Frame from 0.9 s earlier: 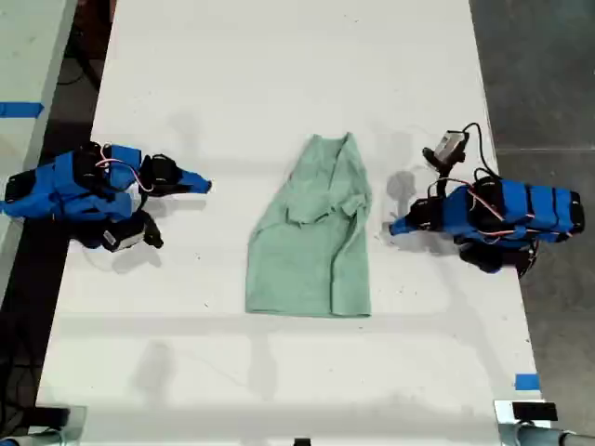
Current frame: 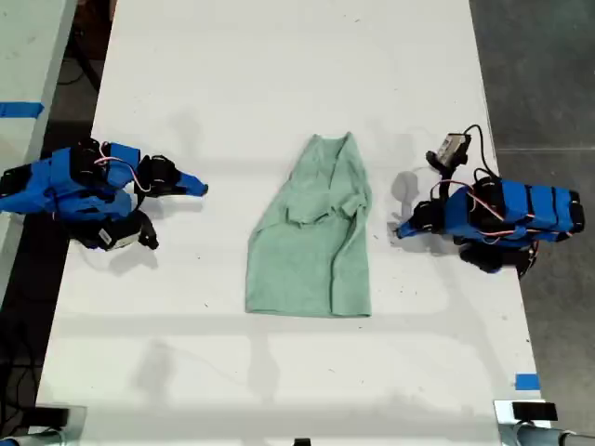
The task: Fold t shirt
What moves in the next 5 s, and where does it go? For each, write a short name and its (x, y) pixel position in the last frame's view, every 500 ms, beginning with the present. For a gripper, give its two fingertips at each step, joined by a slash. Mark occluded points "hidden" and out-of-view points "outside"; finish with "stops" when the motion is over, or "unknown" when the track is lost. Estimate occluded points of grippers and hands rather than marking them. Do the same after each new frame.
robot's left gripper: (205, 190)/(206, 190) (228, 232)/(241, 232) (249, 254)/(264, 254) (251, 256)/(255, 256) (245, 252)/(246, 252) (288, 249)/(289, 249) (313, 248)/(315, 248) (314, 248)/(320, 249) (278, 200)/(278, 200) (220, 207)/(220, 207) (212, 203)/(212, 203)

